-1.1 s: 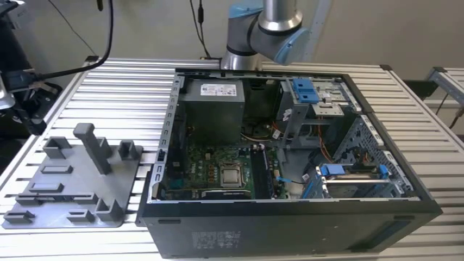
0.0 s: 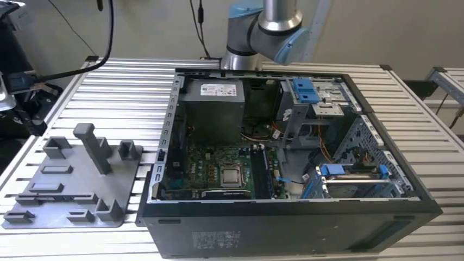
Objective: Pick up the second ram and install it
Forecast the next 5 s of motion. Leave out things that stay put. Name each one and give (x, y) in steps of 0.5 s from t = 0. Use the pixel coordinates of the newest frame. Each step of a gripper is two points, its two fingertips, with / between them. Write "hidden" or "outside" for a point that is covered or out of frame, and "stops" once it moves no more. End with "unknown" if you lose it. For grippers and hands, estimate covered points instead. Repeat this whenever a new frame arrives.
gripper: (43, 135)/(43, 135) (44, 136)/(43, 136) (44, 140)/(44, 140) (43, 147)/(43, 147) (42, 153)/(42, 153) (41, 158)/(41, 158) stops

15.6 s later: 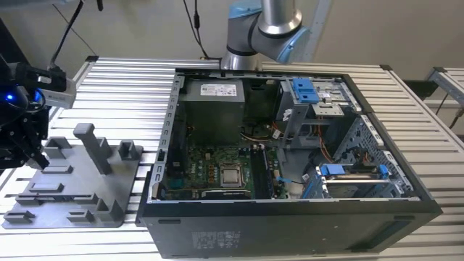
gripper: (44, 169)/(44, 169) (44, 169)/(43, 170) (44, 169)/(44, 170) (45, 168)/(43, 170) (48, 164)/(40, 175) (48, 163)/(39, 176) (50, 165)/(41, 178) (53, 168)/(44, 181) (54, 170)/(46, 183) stops

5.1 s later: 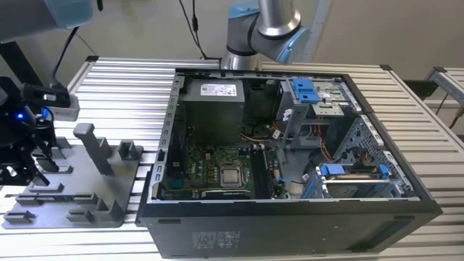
gripper: (55, 173)/(48, 186) (55, 175)/(47, 188) (56, 177)/(49, 190) (56, 179)/(49, 192) (55, 182)/(48, 195) (57, 185)/(49, 197) (57, 187)/(50, 200) (58, 190)/(50, 202) (58, 191)/(51, 204) (59, 193)/(52, 206) (60, 194)/(54, 206)

